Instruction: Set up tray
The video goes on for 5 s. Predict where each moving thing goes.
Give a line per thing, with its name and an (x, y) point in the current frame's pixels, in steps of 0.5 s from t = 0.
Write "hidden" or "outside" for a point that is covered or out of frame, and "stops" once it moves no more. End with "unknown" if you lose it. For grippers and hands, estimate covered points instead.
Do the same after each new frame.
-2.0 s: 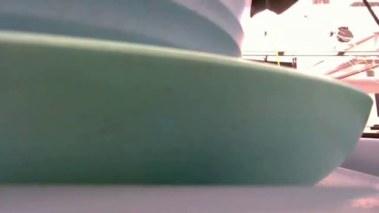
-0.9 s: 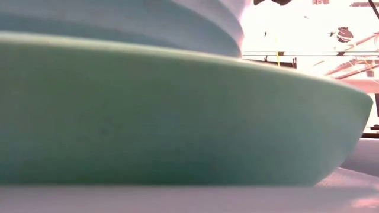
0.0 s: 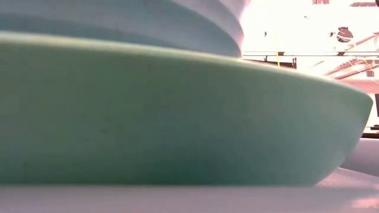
green plate: (169, 112) (169, 112) (169, 112) (169, 112) (169, 112) (165, 114) (155, 117) stops
light blue ribbed bowl: (127, 27) (127, 27) (127, 27) (127, 27) (127, 27) (124, 25) (114, 21) stops

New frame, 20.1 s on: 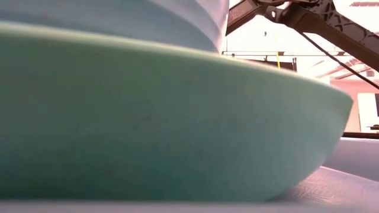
green plate: (155, 117) (155, 117) (155, 117) (155, 117) (155, 117) (155, 117) (160, 116) (165, 115) (169, 114) stops
light blue ribbed bowl: (114, 21) (114, 21) (114, 21) (114, 21) (118, 21) (122, 21) (128, 20) (135, 18) (140, 17) stops

